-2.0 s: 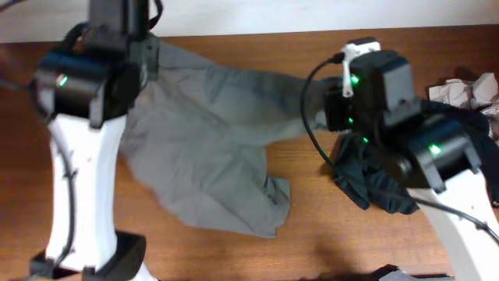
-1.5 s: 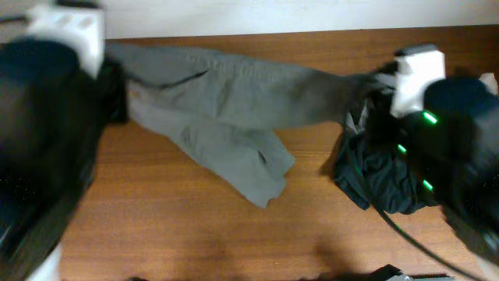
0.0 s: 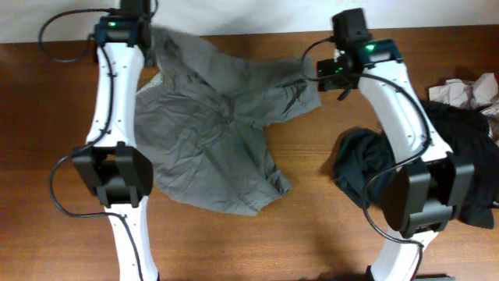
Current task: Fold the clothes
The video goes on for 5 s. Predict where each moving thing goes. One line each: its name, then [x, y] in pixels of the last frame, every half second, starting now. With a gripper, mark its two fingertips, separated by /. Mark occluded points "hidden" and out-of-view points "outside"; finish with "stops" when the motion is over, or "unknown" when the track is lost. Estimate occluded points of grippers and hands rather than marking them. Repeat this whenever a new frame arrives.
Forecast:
robot's left gripper: [102, 53]/[138, 56] [124, 76]/[131, 76] [149, 118]/[149, 118] [144, 135]/[144, 135] [144, 154]/[144, 154] [144, 164]/[144, 164] [140, 129]/[140, 129] [162, 102]/[162, 102] [171, 123]/[171, 123] [170, 123]/[170, 123] [168, 119]/[168, 119]
robot's right gripper: [325, 80]/[356, 77] [315, 82]/[318, 81] [294, 102]/[294, 102] [287, 101]/[287, 101] [291, 102]/[291, 102] [310, 128]/[311, 128] [308, 71]/[308, 71] [280, 90]/[280, 90] [318, 94]/[318, 94] [326, 83]/[326, 83] [276, 70]/[276, 70]

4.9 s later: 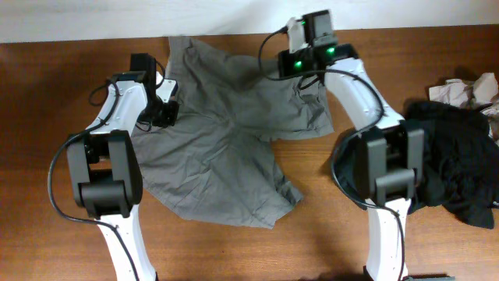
robot's left gripper: [170, 123]/[170, 123] [163, 106]/[163, 106] [175, 74]/[175, 74] [206, 58]/[206, 58] [212, 81]/[212, 81] [205, 85]/[205, 85] [184, 83]/[185, 83] [122, 49]/[133, 51] [54, 98]/[89, 93] [72, 103]/[105, 98] [108, 114]/[130, 114]
robot's right gripper: [279, 64]/[279, 64] [294, 77]/[294, 77] [310, 84]/[310, 84] [256, 50]/[256, 50] [247, 76]/[247, 76] [294, 72]/[294, 72] [323, 82]/[326, 82] [346, 57]/[361, 57] [352, 121]/[382, 117] [295, 157]/[326, 153] [267, 217]/[297, 211]

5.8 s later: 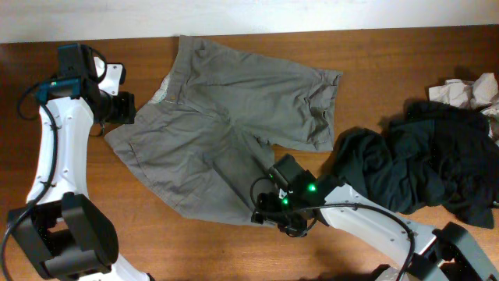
grey shorts: [224, 131] [231, 140] [236, 146] stops
robot's right gripper: [252, 221]/[280, 230] [261, 225]/[261, 225] [291, 219]/[296, 219] [304, 196]/[304, 196] [294, 171]/[311, 173] [295, 197]/[318, 200] [278, 231]/[308, 231] [284, 226]/[285, 226] [297, 185]/[305, 187] [297, 214]/[324, 216] [285, 223]/[312, 218]

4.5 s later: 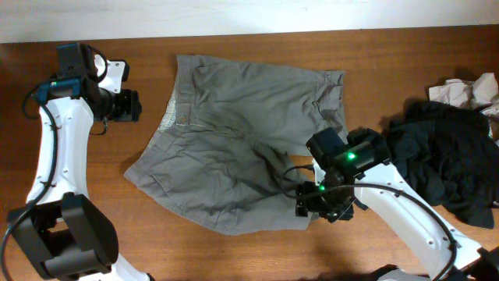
robot's right gripper: [297, 214]/[324, 216] [285, 223]/[312, 218] [287, 231]/[312, 228] [294, 226]/[302, 224] [292, 230]/[292, 230] [297, 193]/[299, 193] [299, 191]/[320, 191] [295, 211]/[316, 210] [292, 230]/[307, 228] [293, 238]/[294, 238] [287, 207]/[287, 207]

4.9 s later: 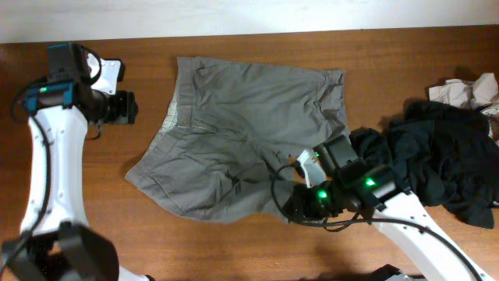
grey shorts: [239, 140] [239, 139] [240, 139] [242, 139] [240, 140] [231, 143] [229, 149] stops
robot's left gripper: [116, 109]/[138, 110] [108, 146]/[131, 140] [124, 176]/[146, 163] [134, 185]/[154, 172] [152, 183]/[152, 183] [119, 164]/[119, 164] [117, 168]/[117, 168] [122, 167]/[122, 167] stops
robot's right gripper: [284, 213]/[284, 213] [299, 200]/[299, 200] [302, 199]/[302, 199] [303, 197]/[303, 197] [303, 197]/[304, 197] [317, 208]/[317, 208] [309, 213]/[316, 213] [294, 226]/[309, 221] [277, 219]/[292, 201] [281, 230]/[293, 209] [282, 229]/[292, 213]

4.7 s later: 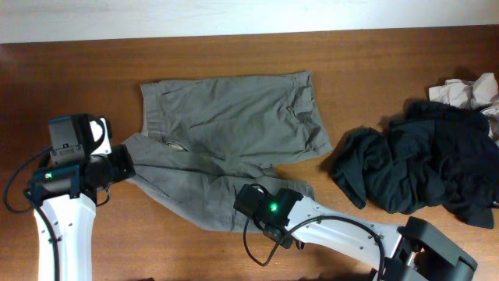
grey shorts: [229, 151] [229, 151] [229, 151] [230, 150] [230, 149] [228, 141] [227, 135] [225, 133] [223, 130] [222, 127] [224, 126]
robot's left gripper: [121, 164]/[121, 164] [121, 163]/[121, 163] [121, 163]/[121, 163] [121, 163]/[121, 163] [123, 162]/[123, 162] [119, 155]/[119, 155] [108, 155]/[108, 155] [105, 151]/[105, 151] [108, 116]/[108, 116] [122, 98]/[122, 98] [105, 92]/[139, 88]
robot's right gripper: [283, 232]/[294, 212] [283, 229]/[292, 215] [276, 244]/[290, 221] [281, 231]/[287, 223] [293, 218]/[294, 217] [294, 195]/[295, 195] [313, 164]/[313, 164] [312, 157]/[312, 157] [307, 108]/[307, 107] [294, 91]/[295, 91] [303, 77]/[307, 75]

